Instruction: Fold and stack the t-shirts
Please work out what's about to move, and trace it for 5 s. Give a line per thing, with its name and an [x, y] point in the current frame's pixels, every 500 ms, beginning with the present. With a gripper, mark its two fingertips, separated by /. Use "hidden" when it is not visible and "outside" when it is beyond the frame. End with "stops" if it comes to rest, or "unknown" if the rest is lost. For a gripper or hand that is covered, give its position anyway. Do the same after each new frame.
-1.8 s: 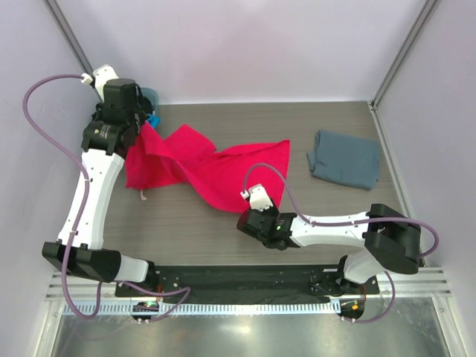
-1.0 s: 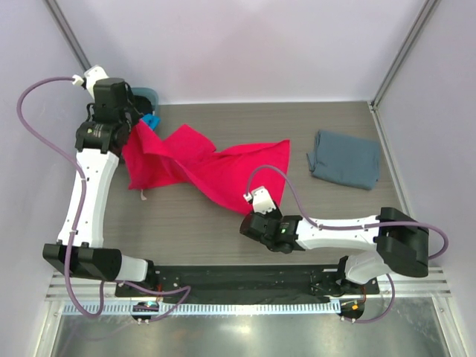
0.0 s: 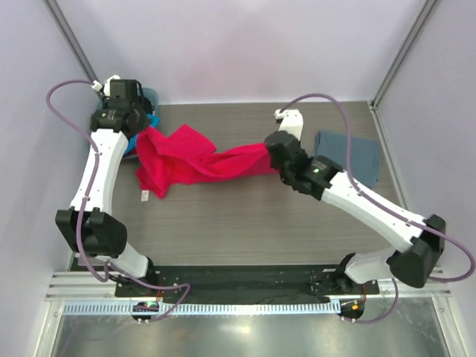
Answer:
red t-shirt: [201, 158] [218, 176] [232, 177] [232, 112] [232, 111] [224, 141] [228, 143] [229, 177] [225, 144] [228, 90] [232, 91]
robot's left gripper: [142, 124]/[142, 124] [89, 131]/[89, 131] [106, 59]/[106, 59] [160, 59]/[160, 59] [153, 16]/[153, 16] [171, 112]/[171, 112] [147, 81]/[147, 81] [63, 141]/[63, 141] [145, 53]/[145, 53] outside [177, 75]/[177, 75]
robot's right gripper: [279, 151]/[279, 151] [332, 133]/[332, 133] [333, 112]/[333, 112] [295, 60]/[296, 60] [317, 43]/[317, 43] [298, 128]/[298, 128] [312, 106]/[312, 106] [368, 127]/[369, 127] [319, 88]/[319, 88] [321, 24]/[321, 24] [293, 88]/[293, 88]

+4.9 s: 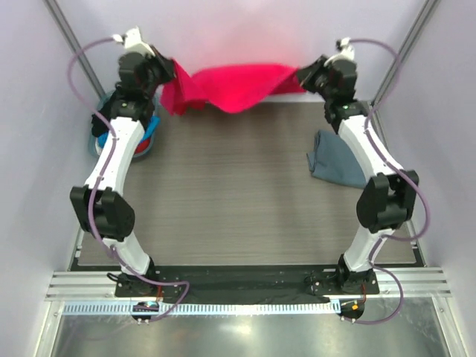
red t-shirt: [232, 87] [234, 117] [232, 139] [231, 147] [231, 151] [230, 156] [229, 160] [230, 160] [231, 157] stops
robot's left gripper: [172, 59]/[172, 59] [185, 130]/[185, 130] [178, 174]/[178, 174] [159, 170]/[159, 170] [157, 179]/[158, 179] [151, 191]/[151, 191] [157, 193]/[157, 193] [161, 172]/[161, 172] [154, 162]/[154, 162] [160, 148]/[160, 148] [158, 142]/[158, 142]
robot's right gripper: [297, 72]/[297, 72] [288, 149]/[288, 149] [289, 169]/[289, 169] [315, 170]/[315, 170] [313, 176]/[313, 176] [317, 185]/[317, 186] [314, 184]/[314, 184] [311, 171]/[312, 171] [312, 169]/[312, 169] [310, 167]/[310, 167] [309, 163]/[309, 163]

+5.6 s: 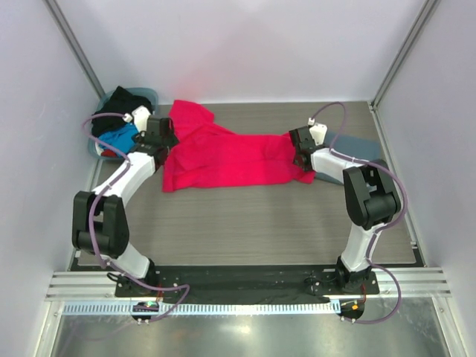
folded gray-blue t-shirt: [345, 159] [346, 159] [347, 160] [355, 161] [369, 165] stops
robot's left gripper: [154, 149]/[169, 138] [169, 159]/[188, 146] [183, 168]/[202, 159] [183, 169]/[203, 161] [182, 172]/[203, 163] [180, 182]/[197, 168] [183, 187]/[198, 172] [183, 186]/[198, 171] [178, 190]/[191, 177] [183, 185]/[189, 176] [165, 184]/[165, 184]
robot's right gripper: [303, 161]/[314, 164] [315, 148]/[324, 153] [313, 157]/[315, 159] [325, 158]/[326, 160] [330, 153]/[336, 158] [308, 173]/[314, 179] [291, 178]/[298, 185] [294, 173]/[301, 180] [297, 173]/[304, 180] [297, 173]/[304, 180] [314, 173]/[317, 176]

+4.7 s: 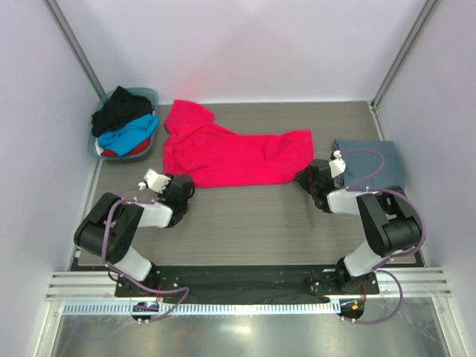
red t-shirt: [231, 154] [229, 155] [229, 155] [230, 155] [232, 155] [237, 157] [240, 157] stops
robot's left gripper: [178, 186]/[182, 180] [164, 184]/[164, 184] [170, 181]/[170, 181] [171, 181]/[171, 181] [167, 185]/[169, 182] [160, 187]/[165, 180] [151, 185]/[157, 175] [166, 186]/[176, 172] [177, 192]/[184, 182] [179, 188]/[183, 181] [169, 183]/[171, 180]
robot's right gripper: [298, 173]/[305, 179] [319, 177]/[319, 178] [314, 174]/[322, 185] [307, 173]/[311, 178] [315, 179]/[315, 179] [323, 180]/[324, 180] [329, 180]/[329, 180] [327, 182]/[327, 182] stops

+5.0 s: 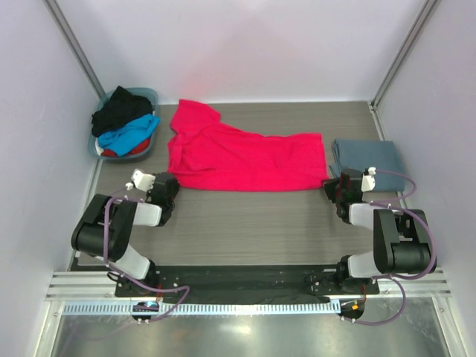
red t-shirt: [242, 156] [243, 156] [243, 156] [243, 156] [243, 156] [242, 155] [242, 155] [242, 155] [241, 152] [239, 149] [242, 145]
robot's left gripper: [170, 183]/[172, 180] [151, 185]/[152, 181] [156, 184]/[159, 176] [171, 190]/[173, 183] [168, 185]/[169, 184] [165, 179]/[165, 179] [167, 182]/[169, 178] [174, 188]/[178, 180] [176, 182]/[179, 176] [174, 178]/[174, 178] [153, 133]/[153, 133]
robot's right gripper: [324, 182]/[324, 182] [330, 182]/[330, 182] [328, 182]/[328, 182] [327, 182]/[327, 182] [327, 183]/[327, 183] [328, 179]/[328, 180] [329, 180]/[329, 180] [328, 180]/[329, 180] [328, 181]/[328, 181] [329, 177]/[329, 177] [354, 129]/[354, 129]

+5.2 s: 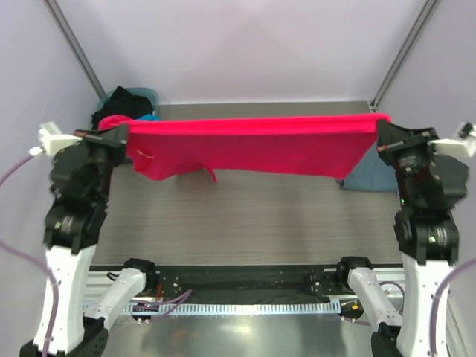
red t-shirt: [245, 144] [242, 178] [233, 107] [235, 118] [238, 151] [239, 165] [239, 170] stops
robot's left gripper: [124, 124]/[124, 124] [125, 107]/[125, 107] [128, 57]/[128, 57] [161, 133]/[161, 133] [163, 176]/[163, 176] [154, 204]/[159, 193] [148, 199]/[156, 188] [159, 200]/[167, 193] [159, 192]/[167, 185] [168, 187]/[173, 183] [169, 184]/[176, 178]
robot's right gripper: [381, 120]/[381, 120] [383, 113]/[383, 113] [360, 78]/[360, 78] [331, 134]/[331, 134] [329, 179]/[329, 179] [334, 193]/[338, 201] [339, 177]/[346, 185] [322, 177]/[328, 183] [292, 166]/[299, 171] [236, 168]/[243, 169] [206, 170]/[213, 171]

